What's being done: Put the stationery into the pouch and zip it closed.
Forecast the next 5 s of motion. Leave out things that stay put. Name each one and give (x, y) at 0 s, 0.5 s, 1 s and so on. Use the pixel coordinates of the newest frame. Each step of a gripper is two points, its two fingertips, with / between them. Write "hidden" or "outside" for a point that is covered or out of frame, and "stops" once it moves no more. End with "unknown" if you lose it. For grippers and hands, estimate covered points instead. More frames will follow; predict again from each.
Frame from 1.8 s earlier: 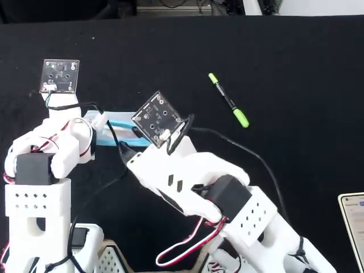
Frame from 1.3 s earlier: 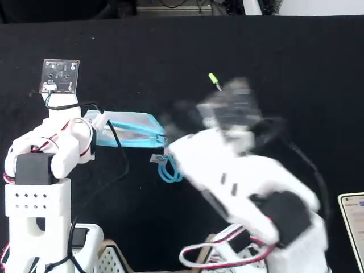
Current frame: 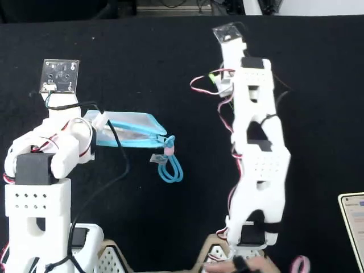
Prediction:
green and black marker: (229, 101) (230, 101) (232, 102) (235, 111) (238, 130) (231, 153) (219, 169) (216, 170) (216, 164) (213, 149) (174, 146)
right gripper: (219, 91)/(234, 86) (220, 91)/(234, 87) (221, 91)/(234, 87) (225, 96)/(231, 94) (228, 114)/(234, 111) (220, 135)/(226, 133) (206, 149)/(212, 146) (203, 150)/(209, 147) (201, 143)/(208, 140) (199, 125)/(208, 119) (170, 135)/(181, 124)

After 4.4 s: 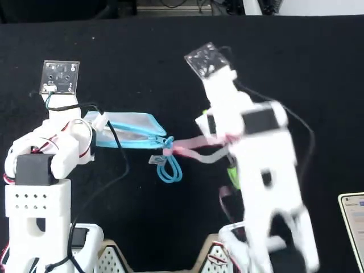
green and black marker: (220, 148) (184, 149) (135, 136) (138, 130) (140, 124) (135, 128) (115, 130) stops
right gripper: (204, 122)/(213, 118) (180, 136)/(191, 126) (132, 127)/(141, 117) (132, 122)/(141, 112) (132, 116)/(141, 107) (129, 125)/(137, 115) (125, 155)/(134, 137) (159, 149)/(174, 133) (164, 148)/(182, 131) (159, 152)/(180, 132) (154, 155)/(178, 134)

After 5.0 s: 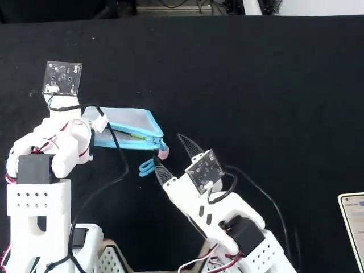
blue mesh zipper pouch: (121, 129) (122, 128) (123, 128) (126, 128) (131, 127) (131, 127) (131, 126) (131, 127) (116, 136) (108, 138) (106, 138)
green and black marker: (117, 131) (118, 131) (119, 131) (123, 131) (128, 131) (129, 130) (129, 129) (128, 129) (109, 135) (100, 138) (98, 138)
left gripper: (82, 126)/(88, 127) (84, 126)/(89, 127) (84, 126)/(89, 127) (88, 127)/(93, 128) (93, 127)/(98, 129) (93, 127)/(98, 129) (93, 127)/(98, 129) (92, 128)/(97, 129) (74, 128)/(79, 130) (67, 130)/(72, 130) (65, 130)/(70, 131)
right gripper: (154, 155)/(178, 134) (166, 140)/(171, 136) (165, 140)/(174, 133) (164, 141)/(176, 131) (168, 141)/(176, 132) (174, 137)/(179, 131) (175, 130)/(183, 123) (172, 118)/(179, 109) (162, 143)/(167, 137) (149, 161)/(160, 146) (139, 158)/(158, 135)

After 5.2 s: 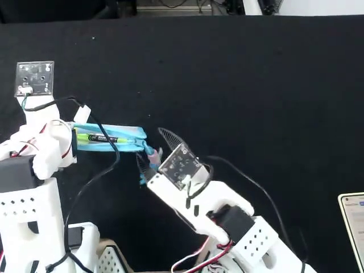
blue mesh zipper pouch: (106, 138) (105, 138) (106, 135) (99, 124) (97, 124) (96, 125) (104, 124) (117, 121) (121, 121) (123, 121) (127, 119)
left gripper: (65, 130)/(70, 131) (65, 130)/(70, 131) (66, 130)/(71, 130) (58, 118)/(68, 118) (36, 108)/(61, 104) (70, 132)/(90, 138) (82, 128)/(99, 136) (80, 105)/(96, 109) (81, 118)/(96, 118) (103, 144)/(128, 155) (104, 149)/(133, 160)
right gripper: (136, 153)/(158, 128) (136, 154)/(148, 144) (155, 135)/(160, 124) (144, 119)/(149, 108) (140, 109)/(145, 97) (139, 107)/(143, 95) (135, 120)/(140, 108) (130, 142)/(134, 131) (125, 147)/(129, 136) (130, 143)/(133, 131) (131, 141)/(134, 129)

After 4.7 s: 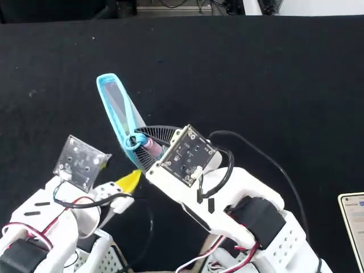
blue mesh zipper pouch: (124, 121) (129, 118) (131, 116) (130, 117) (129, 116) (122, 116) (121, 123) (122, 123) (120, 122) stops
left gripper: (111, 154)/(141, 169) (99, 145)/(128, 154) (94, 142)/(124, 150) (103, 146)/(132, 159) (111, 136)/(130, 149) (107, 140)/(116, 142) (110, 146)/(116, 150) (111, 147)/(118, 151) (110, 145)/(117, 149) stops
right gripper: (131, 142)/(135, 130) (130, 141)/(134, 129) (129, 140)/(133, 129) (127, 140)/(131, 129) (129, 138)/(133, 126) (134, 127)/(139, 113) (140, 117)/(145, 103) (146, 100)/(154, 86) (145, 82)/(153, 68) (147, 70)/(154, 57) (150, 67)/(158, 54)

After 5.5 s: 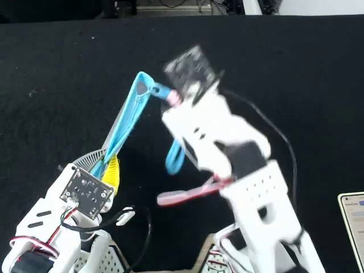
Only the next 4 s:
right gripper: (161, 102)/(169, 87) (155, 120)/(165, 109) (148, 118)/(168, 96) (142, 116)/(160, 93) (146, 108)/(159, 93) (148, 101)/(159, 91) (148, 97)/(158, 87) stops

